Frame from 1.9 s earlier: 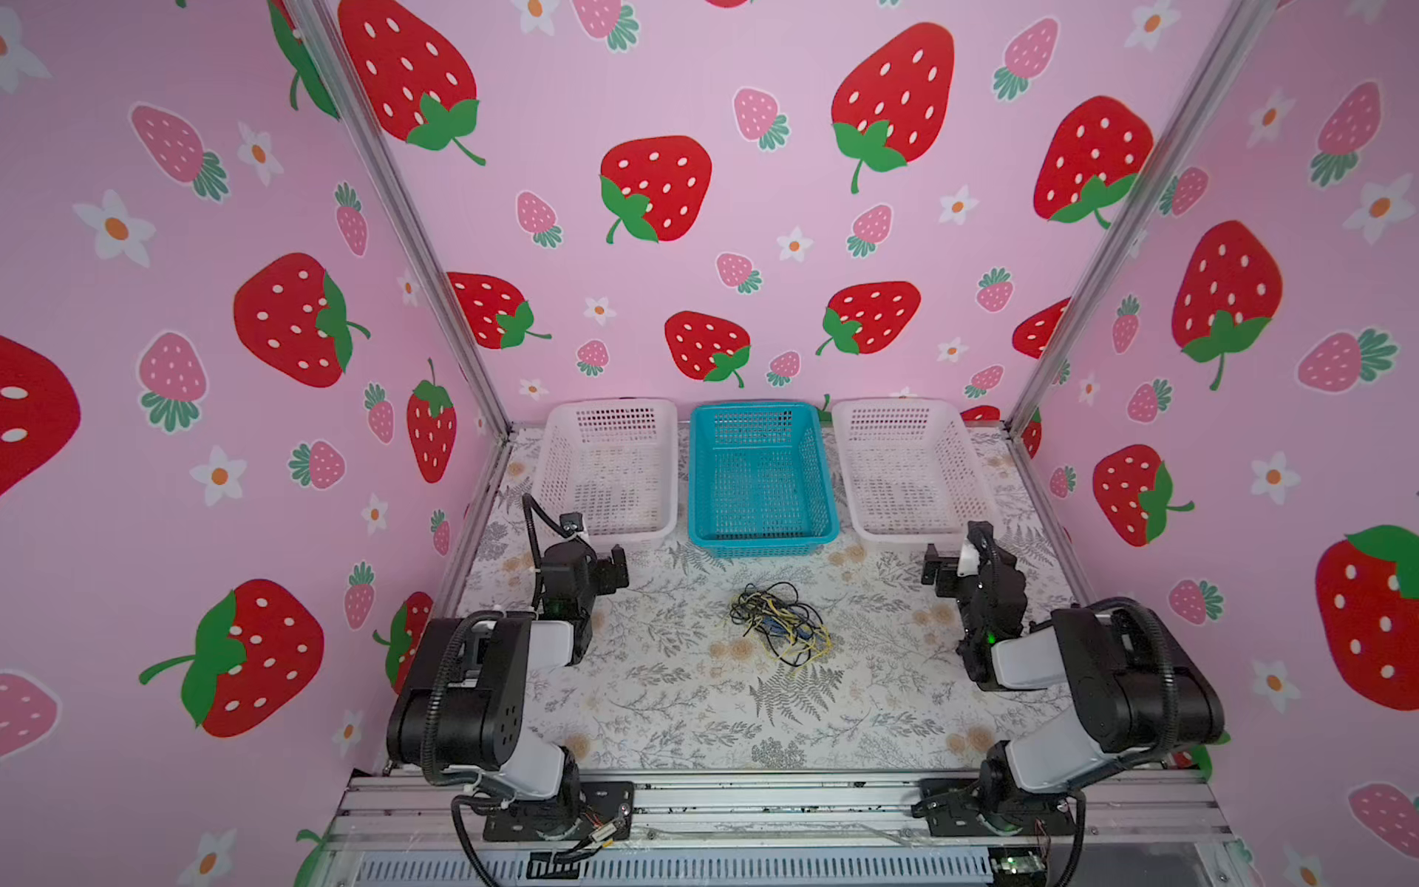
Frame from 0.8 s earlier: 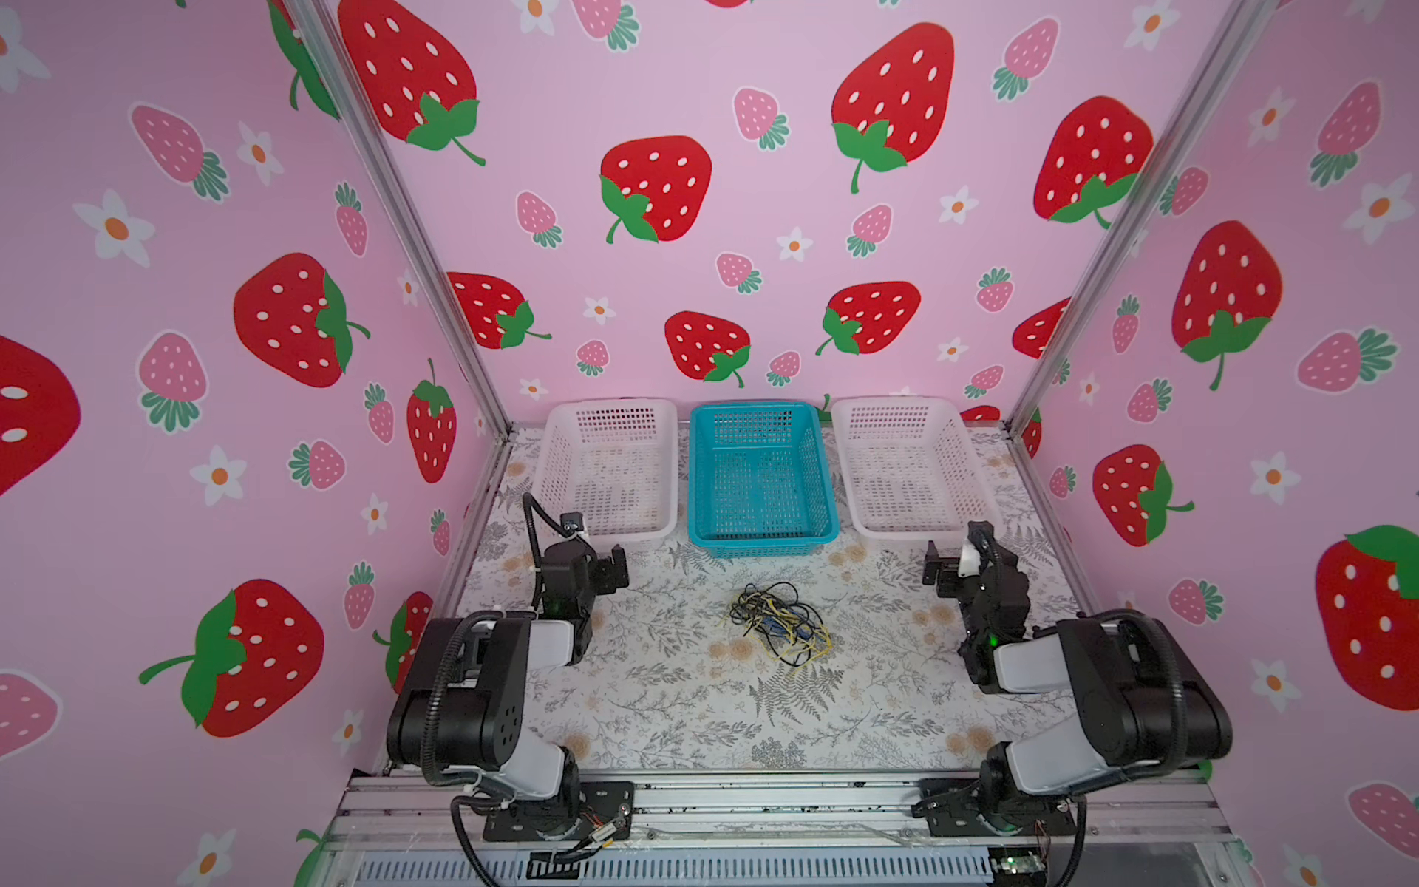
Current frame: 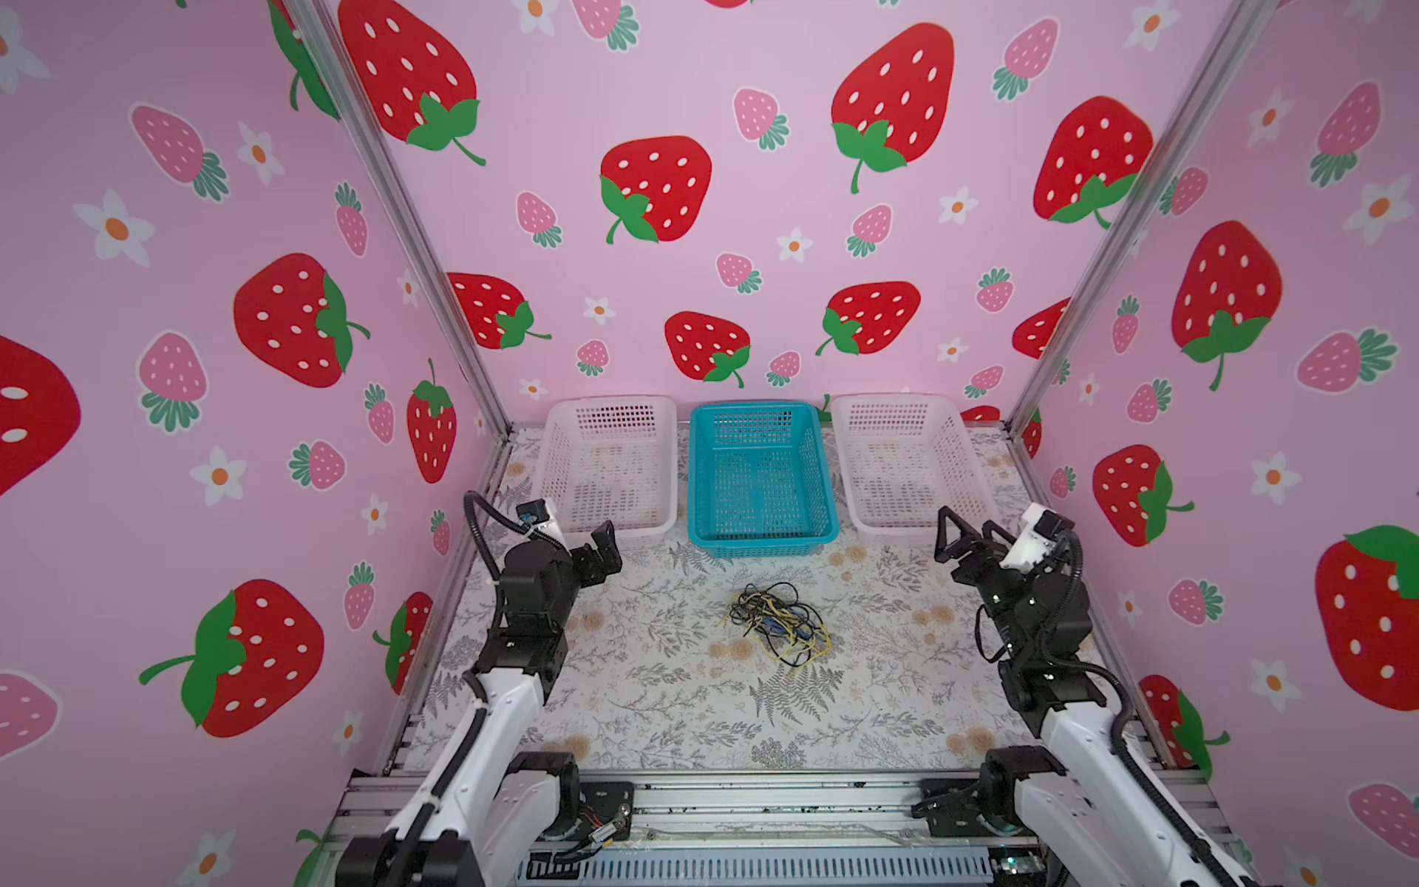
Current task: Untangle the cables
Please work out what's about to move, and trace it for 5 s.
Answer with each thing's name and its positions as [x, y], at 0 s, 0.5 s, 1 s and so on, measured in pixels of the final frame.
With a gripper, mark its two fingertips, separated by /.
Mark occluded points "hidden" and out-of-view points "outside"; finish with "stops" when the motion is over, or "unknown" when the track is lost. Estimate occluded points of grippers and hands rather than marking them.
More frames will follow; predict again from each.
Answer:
tangled cable bundle: [780, 621] [780, 621] [776, 619] [769, 615] [758, 625] [745, 635] [746, 638] [744, 655] stops
yellow cable: [780, 621] [780, 621] [776, 619] [769, 615] [756, 623] [745, 631] [746, 634] [743, 648] stops
yellow cable: [785, 623] [785, 623] [780, 621] [771, 617] [761, 629] [751, 639] [751, 644] [749, 660] stops
yellow cable: [792, 628] [792, 628] [786, 626] [776, 624] [767, 637] [758, 652] [758, 658] [754, 673] stops
black cable: [780, 616] [780, 616] [776, 615] [769, 613] [758, 621] [745, 628] [746, 632] [744, 650] stops
robot's left gripper: [557, 538]/[609, 525] [565, 563]/[606, 531] [616, 611]/[657, 581] [641, 641]/[682, 614] [667, 658]/[699, 633] [710, 643]/[729, 632] [733, 635]/[735, 633] [729, 645]/[732, 644] stops
robot's right gripper: [942, 509]/[983, 523] [832, 568]/[869, 557] [787, 633]/[818, 613] [779, 626]/[793, 617] [772, 637]/[775, 633] [758, 647]/[759, 643] [758, 657]/[759, 654] [769, 662]/[775, 645] [758, 641]/[764, 629] [746, 639]/[752, 634] [779, 622]/[779, 622]

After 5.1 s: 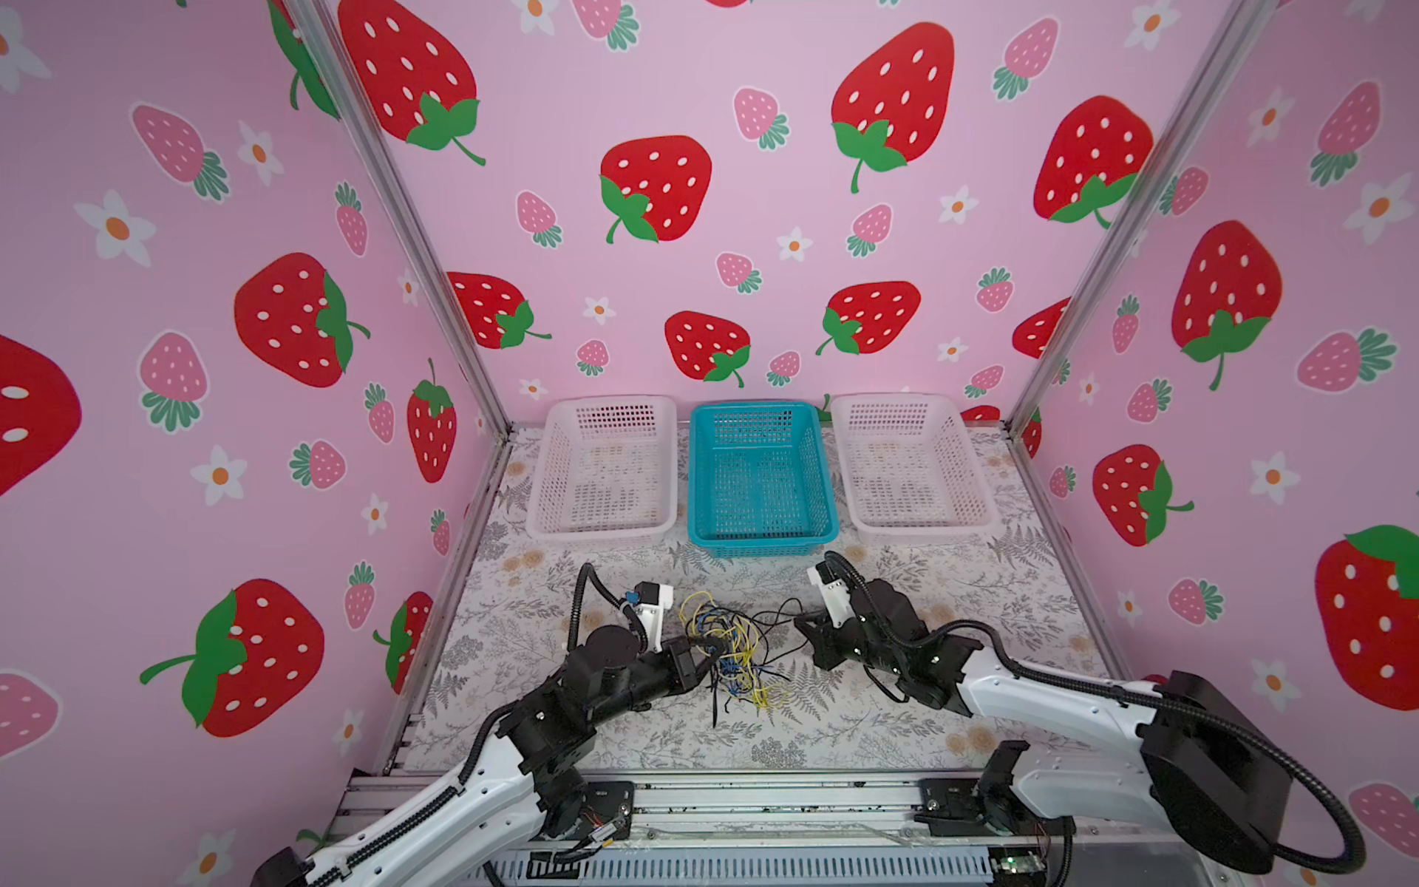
yellow cable: [736, 645] [732, 656] [736, 656] [736, 643] [736, 639] [767, 619] [867, 563] [863, 542] [838, 523] [800, 497] [783, 483]
robot's right gripper: [798, 621]/[798, 621] [809, 622]/[823, 611] [764, 641]/[771, 632] [753, 651]/[757, 648] [758, 637]/[759, 637] [832, 603]/[833, 603] [901, 551]/[902, 551] [903, 538]/[903, 538] [875, 534]/[875, 534] [822, 485]/[823, 485] [802, 469]/[803, 469]

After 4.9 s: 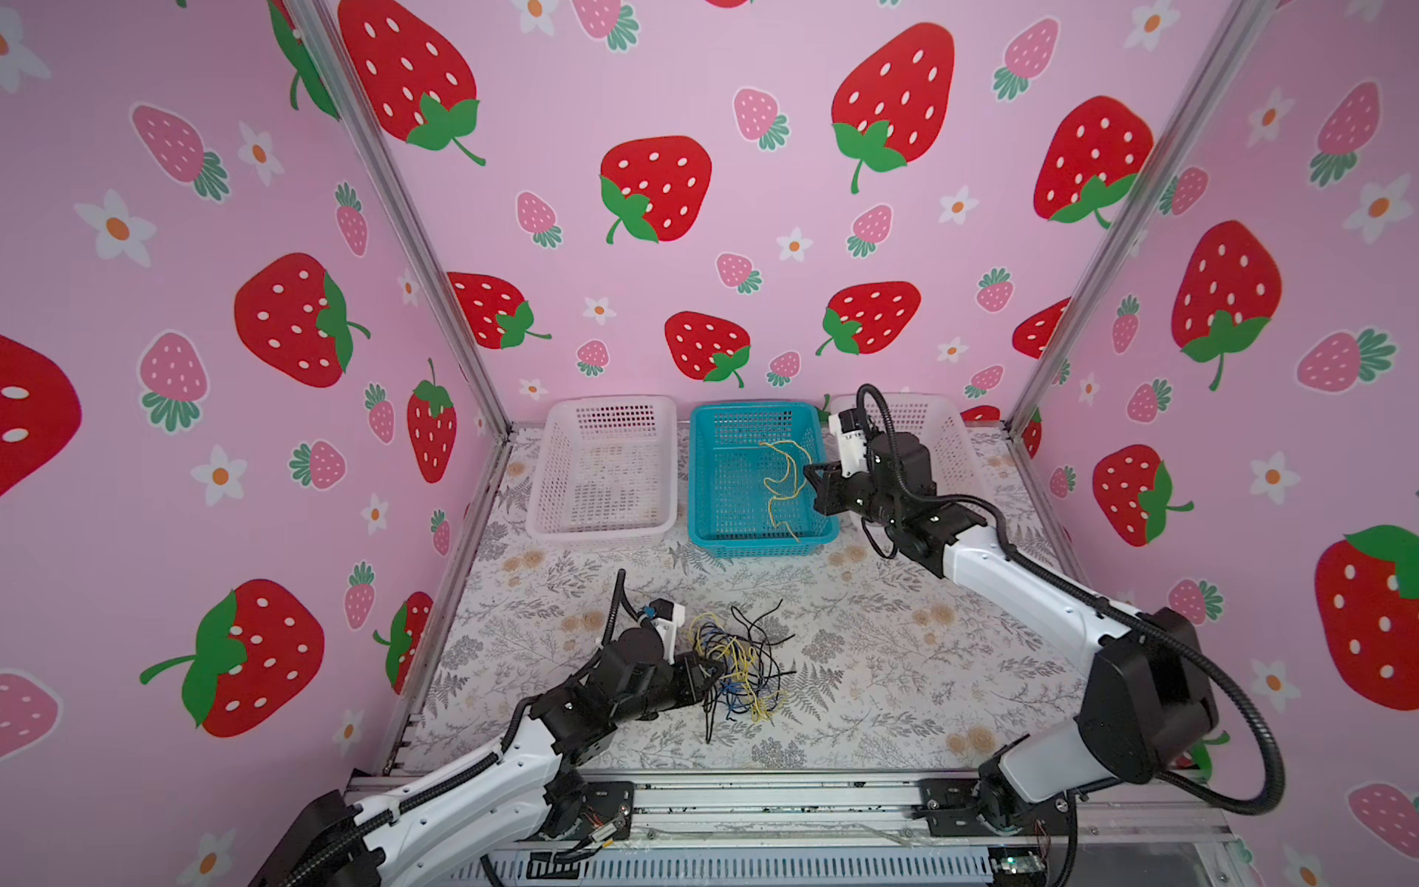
yellow cable: [785, 483] [772, 481] [769, 507] stops
robot's right gripper: [805, 469]/[806, 469] [792, 466]/[792, 466] [779, 464]/[798, 460] [763, 592]/[781, 576] [759, 669]/[773, 651] [753, 669]/[763, 661] [768, 646]/[768, 646] [838, 610]/[838, 610] [827, 626]/[835, 621] [780, 668]/[790, 659] [760, 668]/[770, 660]

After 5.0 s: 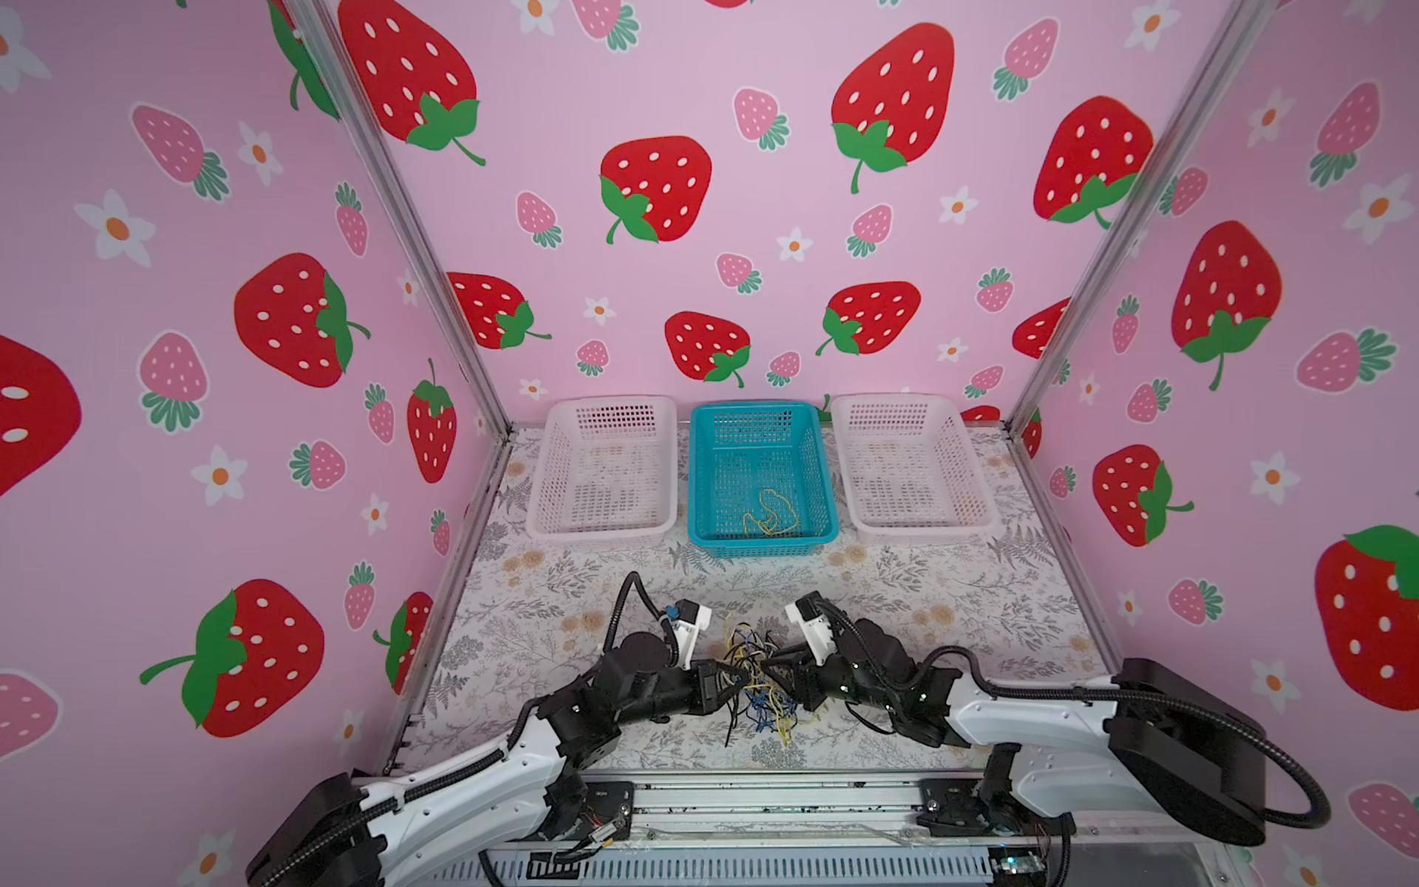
tangled cable bundle: [763, 683] [747, 672] [749, 672] [747, 674] [744, 676] [739, 667] [742, 663] [756, 672] [760, 666] [736, 665] [722, 659]
yellow cable: [765, 679] [749, 667] [754, 667] [752, 670] [748, 670] [742, 659] [744, 653] [770, 650] [801, 635] [863, 580] [872, 556]
yellow cable: [774, 699] [760, 687] [763, 687] [761, 692] [757, 692] [753, 683] [750, 677] [755, 687] [756, 684] [748, 700] [744, 701]
black cable: [760, 676] [745, 665] [747, 665] [745, 667] [741, 669] [737, 661] [740, 657] [752, 664] [757, 657] [736, 656] [722, 649]
robot's left gripper: [748, 676]/[749, 676] [733, 665]/[735, 665] [728, 665]/[730, 665] [732, 671]/[734, 671] [728, 671]/[730, 671] [730, 666]/[731, 666] [722, 670]/[724, 670] [709, 676]/[711, 676] [720, 669]/[722, 669] [688, 661]/[691, 661] [683, 663]/[685, 662]
robot's right gripper: [761, 668]/[771, 660] [753, 660]/[758, 656] [777, 654]/[777, 654] [757, 683]/[768, 669] [752, 691]/[759, 683] [744, 663]/[754, 655] [756, 644]/[758, 644] [823, 628]/[824, 627] [854, 617]/[854, 616] [913, 592]/[913, 592] [939, 566]/[939, 566]

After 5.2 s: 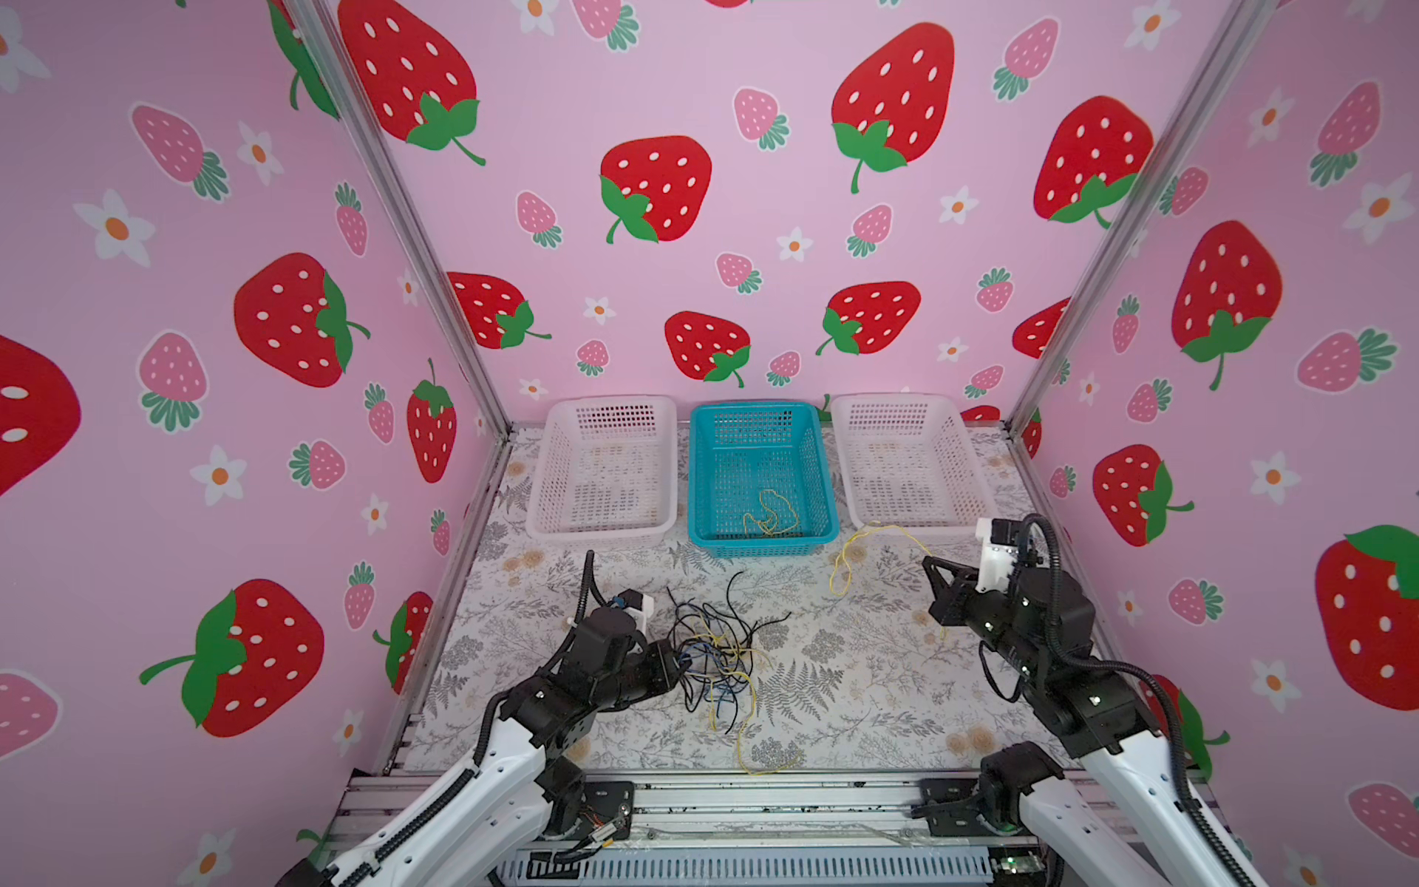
yellow cable: [874, 548] [825, 514] [777, 476] [754, 458] [755, 473] stops
yellow cable: [743, 701] [743, 701] [743, 703] [743, 703] [743, 703] [743, 703] [742, 701] [741, 699] [738, 699] [736, 701] [769, 672]
robot's right gripper: [924, 561]/[925, 561] [875, 526]/[876, 526] [820, 472]/[821, 472] [790, 452]/[794, 452] [782, 480]/[808, 477] [769, 675]/[786, 657] [762, 715]/[775, 699] [751, 681]/[762, 671] [752, 689]/[759, 682] [754, 684]/[755, 684] [801, 652]/[802, 652]

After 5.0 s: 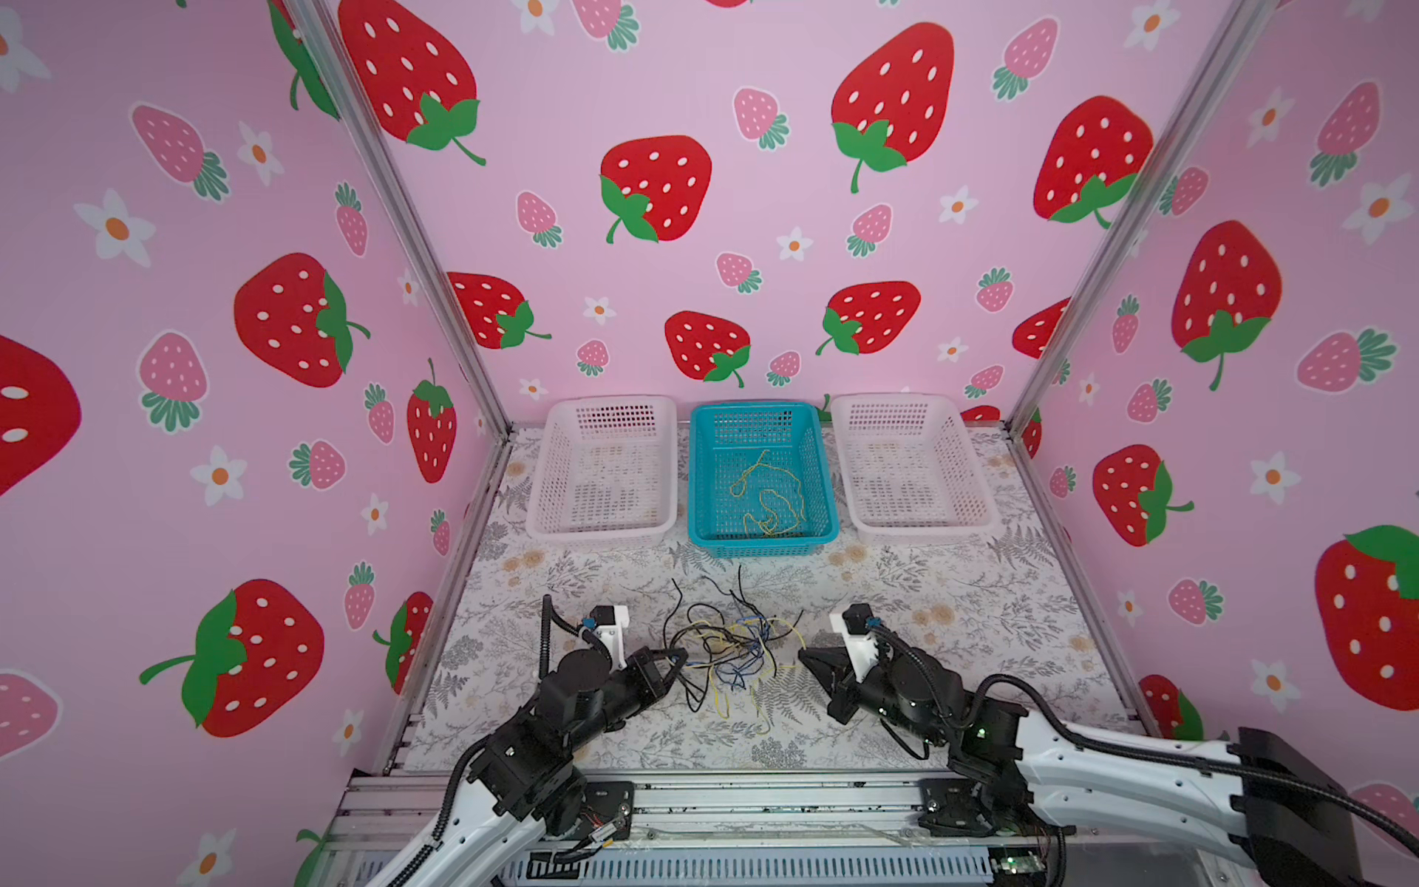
tangled cable bundle: [725, 643] [732, 652] [738, 652] [743, 659] [743, 660] [741, 662] [740, 664] [738, 667] [734, 676] [742, 674] [749, 672]
yellow cable: [769, 672] [847, 610] [887, 601] [845, 619] [824, 622] [813, 623] [812, 624] [812, 628] [814, 656] [809, 666] [805, 676]
black cable: [725, 636] [752, 639] [772, 634] [752, 648] [745, 651] [741, 654] [740, 655] [738, 659] [734, 661] [736, 623] [738, 585]
robot's left gripper: [683, 654]/[684, 653] [681, 661]/[683, 660] [681, 665]/[683, 664] [678, 680]/[699, 668] [675, 628]/[706, 625] [739, 629]/[769, 653] [772, 632]/[794, 652] [789, 640]/[790, 641] [782, 629]/[783, 631] [742, 554]/[743, 556] [733, 484]/[734, 486]
robot's right gripper: [801, 652]/[802, 652] [882, 604]/[883, 604] [926, 584]/[926, 584] [878, 594]/[878, 594] [852, 596]/[852, 595] [841, 599]/[841, 599] [838, 606]/[838, 606] [839, 609]/[839, 609] [847, 622]/[847, 622] [849, 647]/[849, 647] [835, 654]/[835, 654]

